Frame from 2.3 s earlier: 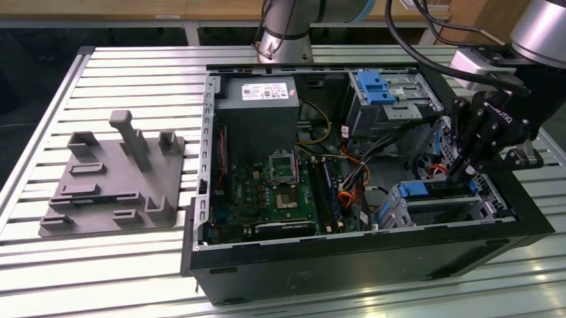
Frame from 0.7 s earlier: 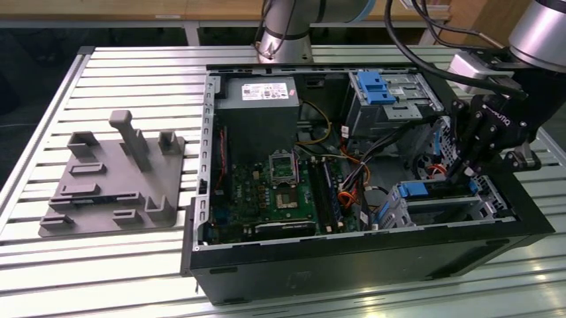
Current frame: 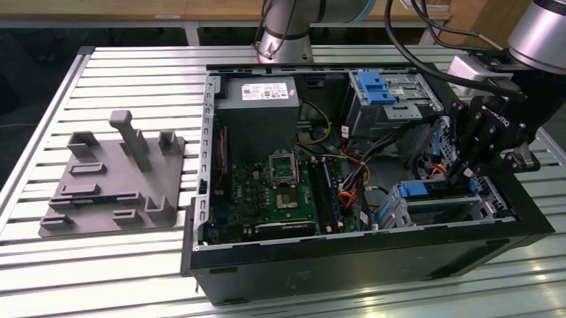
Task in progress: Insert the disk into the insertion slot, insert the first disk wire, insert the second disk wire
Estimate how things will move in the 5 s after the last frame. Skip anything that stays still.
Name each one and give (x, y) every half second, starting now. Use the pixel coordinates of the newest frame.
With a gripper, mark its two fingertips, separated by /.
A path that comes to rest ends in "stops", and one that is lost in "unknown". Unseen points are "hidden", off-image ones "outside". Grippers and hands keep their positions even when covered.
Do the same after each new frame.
gripper: (453, 181)/(456, 185) (452, 182)/(455, 186) (452, 183)/(455, 187) (452, 173)/(463, 188) (457, 162)/(474, 182) (458, 160)/(475, 181) (458, 160)/(476, 180) (459, 160)/(476, 180) (457, 157)/(474, 178) stops

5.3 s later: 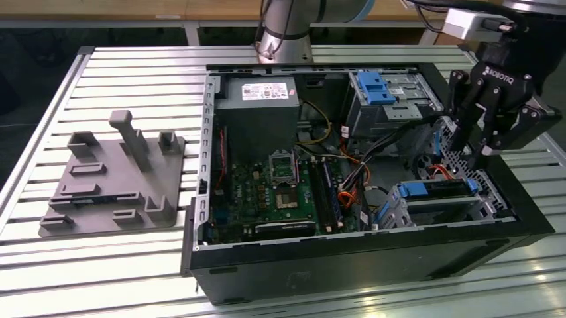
gripper: (455, 154)/(475, 170) (448, 142)/(466, 157) (445, 141)/(464, 155) (441, 144)/(459, 157) (435, 145)/(453, 158) (432, 147)/(450, 160) (430, 149)/(447, 162) (429, 150)/(447, 163) (429, 151)/(447, 164) (429, 153)/(445, 165) (428, 155)/(442, 165)

